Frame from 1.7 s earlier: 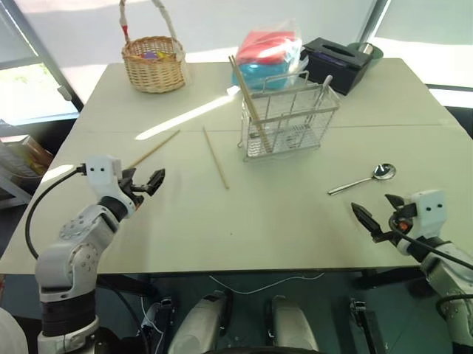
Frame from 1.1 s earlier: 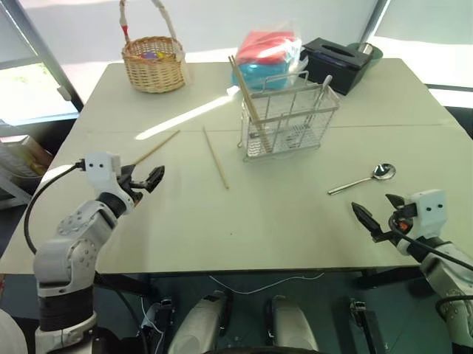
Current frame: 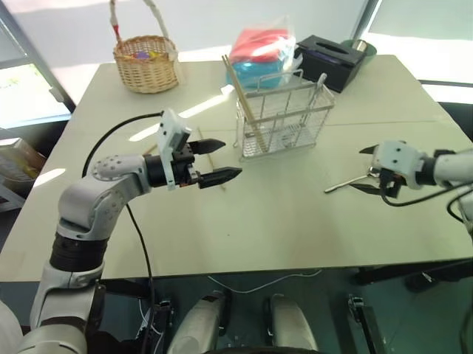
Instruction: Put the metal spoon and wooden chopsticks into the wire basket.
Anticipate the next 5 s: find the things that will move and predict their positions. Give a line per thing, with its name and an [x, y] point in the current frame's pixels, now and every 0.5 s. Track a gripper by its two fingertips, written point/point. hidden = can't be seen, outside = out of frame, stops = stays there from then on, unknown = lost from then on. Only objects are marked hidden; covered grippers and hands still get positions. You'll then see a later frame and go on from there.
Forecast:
left gripper: [226, 144]/[242, 170] [226, 141]/[244, 166] [227, 138]/[245, 163] [227, 135]/[246, 159] [231, 128]/[249, 152] [233, 124]/[252, 146] [233, 125]/[251, 148] [236, 122]/[254, 147] stops
right gripper: [348, 184]/[358, 153] [346, 185]/[350, 154] [343, 186]/[342, 155] [344, 179]/[338, 148] [358, 162]/[365, 128] [375, 147]/[395, 116] [396, 146]/[431, 135] [387, 156]/[420, 153] [379, 158]/[400, 155] [372, 160]/[381, 157] [379, 154]/[384, 151]

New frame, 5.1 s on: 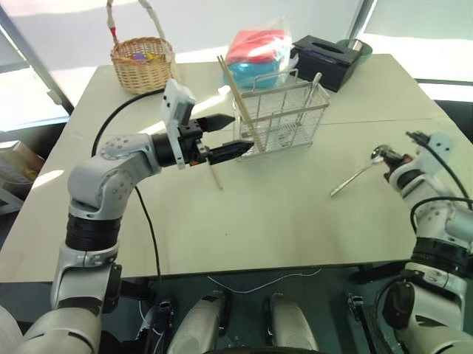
metal spoon: [365, 168] [350, 84] [337, 47] [303, 87] [296, 100] [300, 100] stops
wooden chopstick: [135, 159] [134, 158] [134, 158] [134, 158] [134, 158] [135, 158] [136, 158] [136, 158] [135, 159] [135, 158] [141, 146]
left gripper: [236, 118]/[255, 143] [224, 102]/[246, 126] [213, 94]/[237, 118] [208, 93]/[233, 116] [193, 90]/[219, 110] [160, 105]/[186, 121] [130, 139]/[153, 152] [123, 157]/[144, 170] [120, 160]/[142, 174] [121, 160]/[141, 172] [130, 153]/[143, 161]
right gripper: [380, 153]/[385, 150] [367, 57]/[373, 53] [356, 20]/[362, 15] [319, 37]/[338, 34] [312, 69]/[339, 54] [306, 130]/[333, 108] [302, 179]/[326, 161] [313, 181]/[340, 166] [322, 179]/[350, 165] [324, 178]/[352, 165] [327, 177]/[356, 165]

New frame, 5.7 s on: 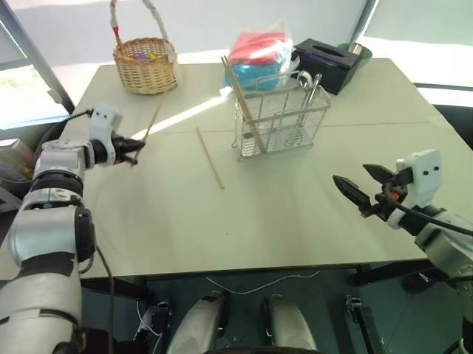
wooden chopstick: [149, 130] [201, 15] [259, 17] [279, 50] [279, 65] [278, 86] [276, 106] stops
left gripper: [143, 142]/[146, 145] [200, 11]/[204, 13] [260, 13]/[265, 15] [277, 56]/[282, 58] [261, 56]/[273, 62] [243, 50]/[265, 61] [225, 44]/[256, 60] [205, 80]/[233, 86] [188, 135]/[212, 133] [203, 150]/[220, 148] [210, 152]/[216, 152]
right gripper: [333, 176]/[362, 165] [329, 176]/[359, 166] [338, 177]/[372, 170] [347, 170]/[381, 163] [346, 168]/[381, 162] [346, 167]/[381, 160] [347, 165]/[381, 158] [341, 166]/[374, 160] [335, 167]/[367, 161] [334, 173]/[367, 167] [331, 182]/[364, 175]

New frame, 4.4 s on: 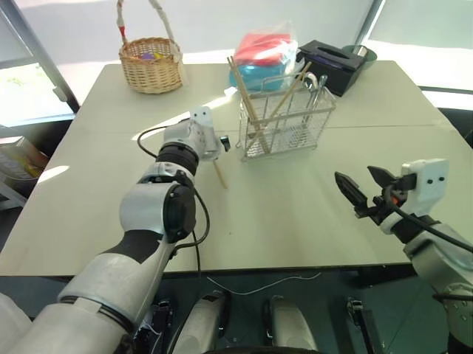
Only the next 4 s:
metal spoon: [307, 103] [307, 103] [307, 103] [307, 103] [307, 103] [307, 103] [307, 103] [303, 108] [303, 119]
wooden chopstick: [278, 106] [278, 106] [278, 106] [278, 106] [280, 107] [280, 107] [280, 107] [277, 115] [278, 125]
wooden chopstick: [215, 158] [215, 157] [211, 155] [206, 116] [232, 15] [272, 47] [278, 79] [271, 96] [270, 112]
left gripper: [201, 149]/[221, 148] [209, 152]/[217, 151] [208, 151]/[212, 151] [200, 138]/[203, 138] outside [277, 29]/[283, 32] [273, 62]/[287, 69] [254, 50]/[281, 64] [202, 107]/[220, 130]
right gripper: [335, 172]/[367, 166] [332, 180]/[365, 173] [319, 195]/[349, 182] [313, 200]/[342, 183] [322, 188]/[353, 173] [325, 184]/[356, 170] [327, 183]/[359, 170] [325, 181]/[356, 168] [338, 173]/[368, 160]

